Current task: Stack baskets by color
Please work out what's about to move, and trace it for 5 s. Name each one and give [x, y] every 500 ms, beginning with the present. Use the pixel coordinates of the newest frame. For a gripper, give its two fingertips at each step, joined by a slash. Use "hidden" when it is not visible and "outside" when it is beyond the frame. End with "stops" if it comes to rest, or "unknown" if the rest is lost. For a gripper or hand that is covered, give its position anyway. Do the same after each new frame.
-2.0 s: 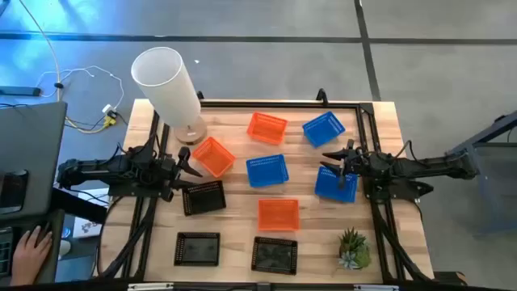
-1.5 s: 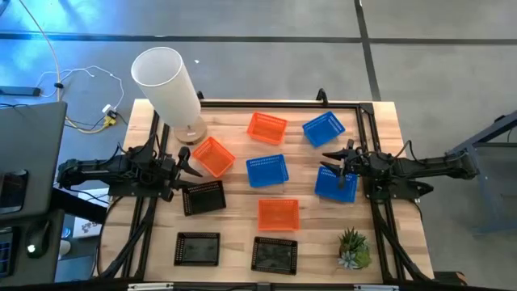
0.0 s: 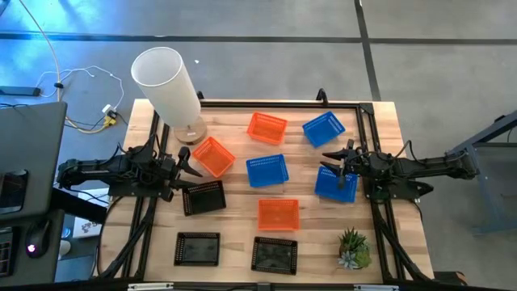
robot's left gripper: [202, 177]/[199, 185] [202, 177]/[199, 185] [202, 177]/[200, 185] [202, 176]/[200, 184] [202, 162]/[201, 170] [207, 156]/[207, 164] [213, 149]/[213, 158] [211, 144]/[211, 153] [196, 153]/[194, 161] [199, 159]/[196, 166] [201, 160]/[197, 166]

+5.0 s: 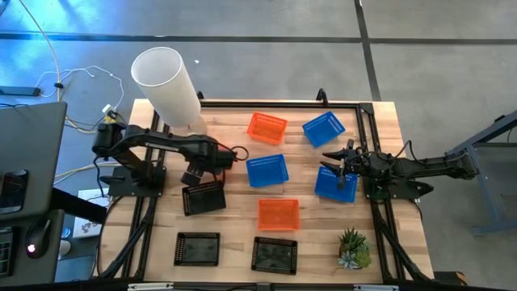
orange plastic basket: [213, 157] [213, 157] [213, 156] [212, 155] [212, 154] [216, 148] [237, 138] [257, 113] [264, 91] [267, 114] [267, 120]
robot's left gripper: [201, 160]/[197, 166] [202, 160]/[199, 166] [203, 159]/[201, 166] [203, 163]/[203, 164] [204, 163]/[204, 163] [208, 159]/[208, 159] [231, 152]/[231, 152] [251, 126]/[251, 126] [257, 108]/[257, 108] [258, 125]/[258, 125] [258, 130]/[258, 130]

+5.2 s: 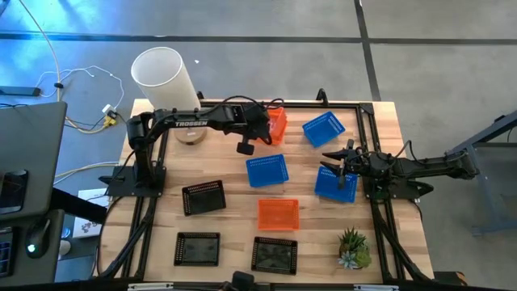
robot's left gripper: [257, 132]/[257, 132] [255, 133]/[255, 133] [253, 132]/[253, 132] [253, 131]/[251, 134] [256, 134]/[255, 139] [258, 139]/[257, 144] [241, 151]/[240, 156] [228, 167]/[227, 172] [223, 166]/[222, 171] stops
robot's right gripper: [320, 161]/[322, 155] [320, 161]/[322, 155] [320, 161]/[322, 155] [320, 161]/[322, 155] [320, 161]/[322, 155] [320, 161]/[322, 155] [320, 161]/[322, 155] [321, 156]/[323, 150] [326, 147]/[328, 141] [330, 142]/[337, 134] [328, 167]/[333, 158]

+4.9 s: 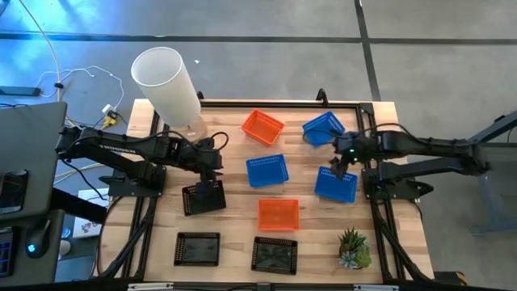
blue plastic basket: [336, 184] [336, 184] [336, 184] [334, 184] [331, 173] [328, 151] [330, 132] [329, 125] [328, 128] [326, 134] [326, 136]
robot's right gripper: [328, 163]/[334, 154] [330, 175]/[334, 166] [331, 177]/[335, 171] [333, 174]/[333, 174] [330, 159]/[330, 159] [326, 133]/[326, 133] [324, 119]/[324, 119] [323, 113]/[323, 113] [320, 119]/[320, 119] [319, 125]/[319, 125] [318, 127]/[318, 127]

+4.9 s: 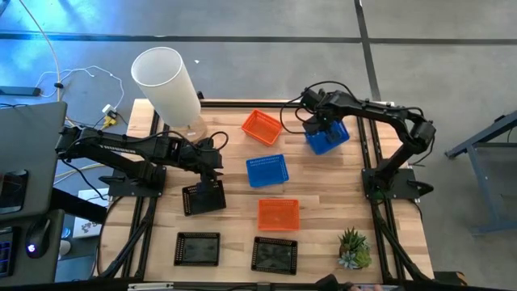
robot's right gripper: [319, 126]/[319, 126] [318, 127]/[318, 126] [322, 128]/[322, 122] [323, 123]/[327, 118] [336, 126]/[341, 122] [353, 129]/[358, 125] [342, 133]/[348, 132] [338, 134]/[344, 133] [337, 137]/[342, 135] [338, 134]/[338, 134] [339, 129]/[339, 129]

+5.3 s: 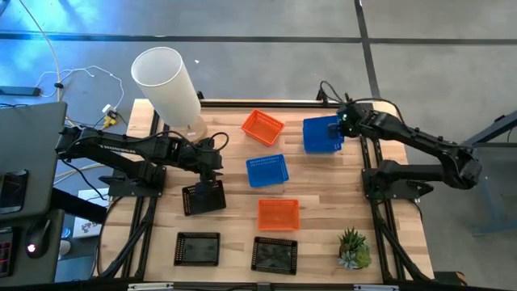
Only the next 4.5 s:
robot's right gripper: [340, 128]/[341, 128] [343, 129]/[343, 129] [342, 135]/[342, 135] [338, 135]/[338, 135] [338, 136]/[338, 136] [338, 135]/[340, 136] [337, 134]/[341, 134] [337, 136]/[340, 136] [337, 138]/[337, 138] [336, 138]/[336, 138]

